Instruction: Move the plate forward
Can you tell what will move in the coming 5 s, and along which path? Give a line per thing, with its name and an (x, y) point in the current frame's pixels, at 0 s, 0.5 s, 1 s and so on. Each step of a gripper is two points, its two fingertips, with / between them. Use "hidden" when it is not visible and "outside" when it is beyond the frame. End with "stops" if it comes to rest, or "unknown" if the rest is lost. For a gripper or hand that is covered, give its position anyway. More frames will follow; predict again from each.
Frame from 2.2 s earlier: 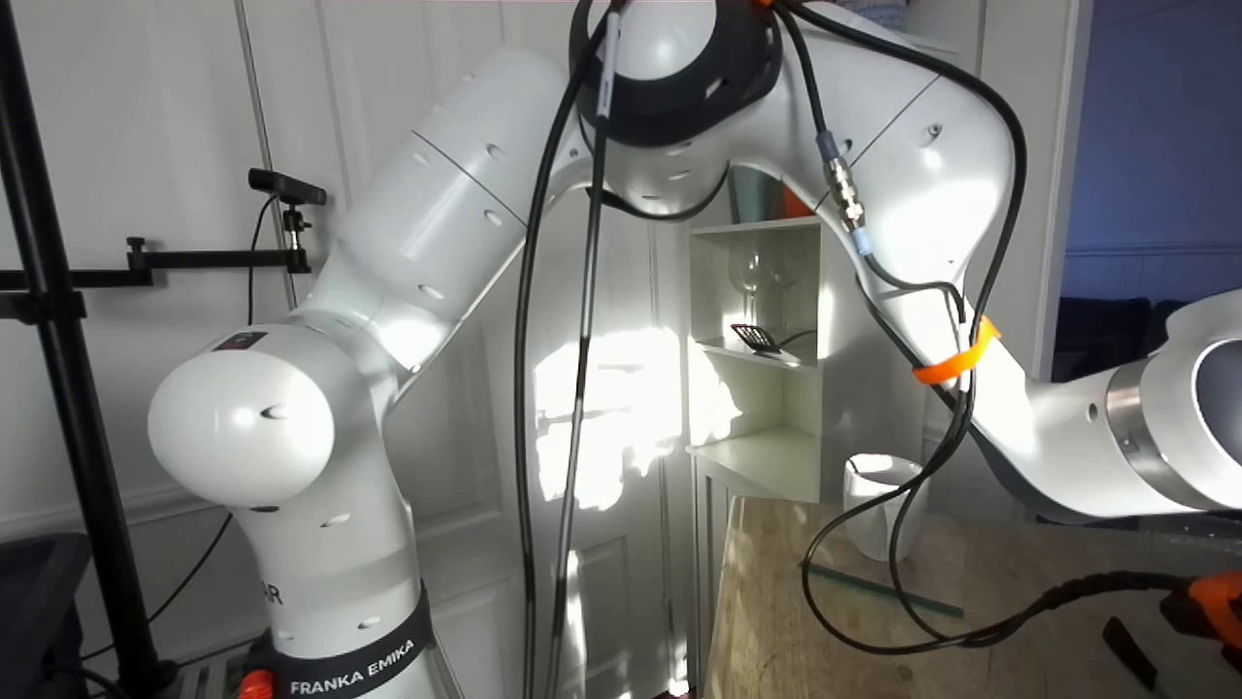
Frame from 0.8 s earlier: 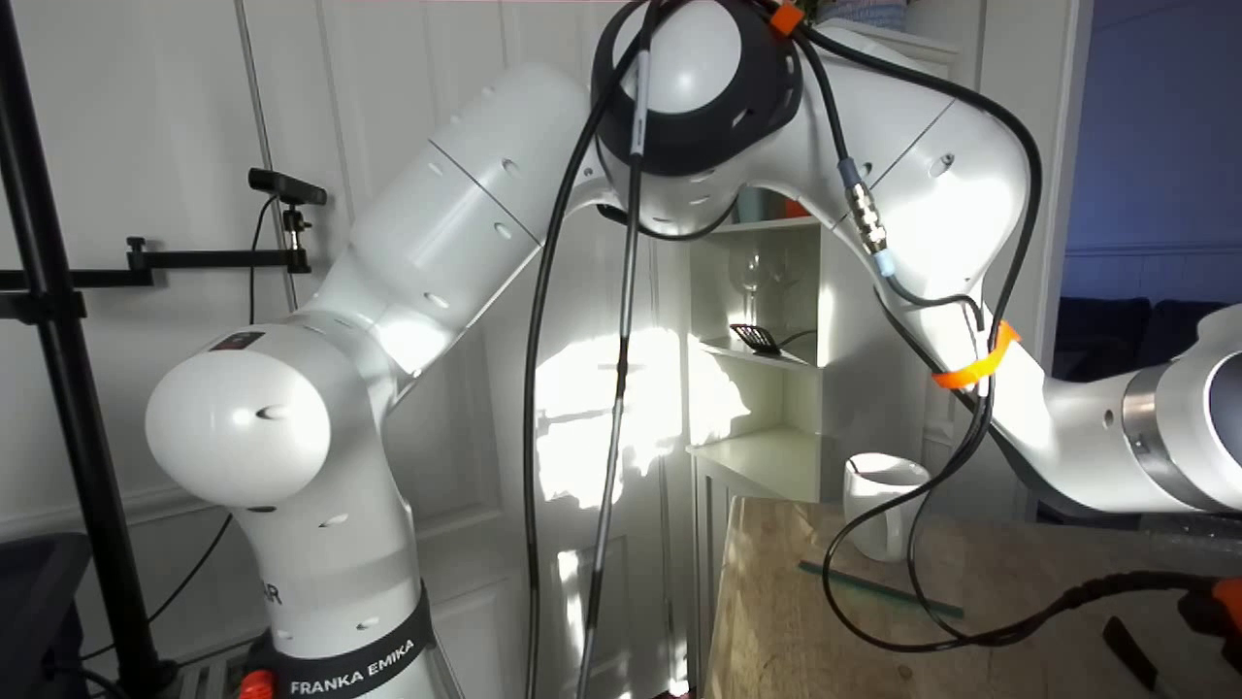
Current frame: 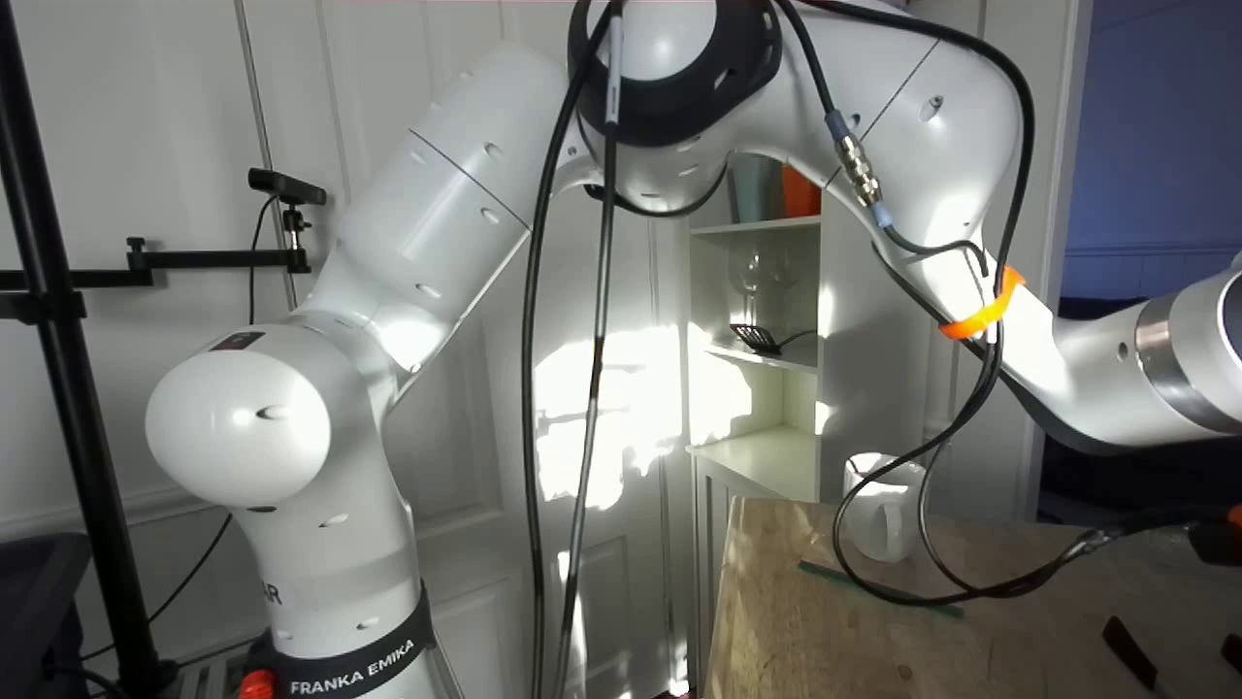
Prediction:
white plate: hidden hidden hidden hidden hidden (1161, 691) (1059, 686) (1033, 688) (1001, 689) (984, 686) (998, 685)
gripper: outside outside outside outside outside (1151, 616)/(1142, 613) (1002, 601)/(997, 600) (989, 604)/(984, 603) (954, 625)/(947, 625) (912, 633)/(906, 634) (929, 632)/(922, 633)

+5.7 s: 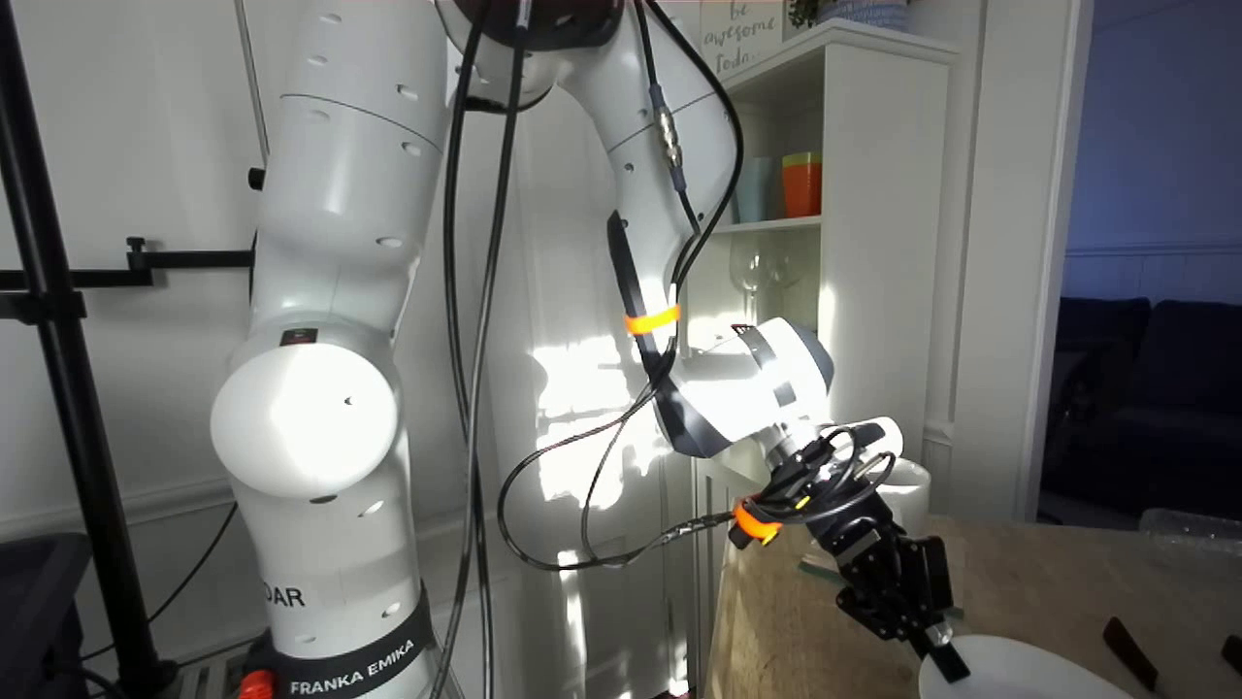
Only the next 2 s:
gripper: (955, 672)/(950, 675) (954, 684)/(948, 686) (963, 679)/(949, 686) (984, 652)/(932, 679) (990, 599)/(904, 626)

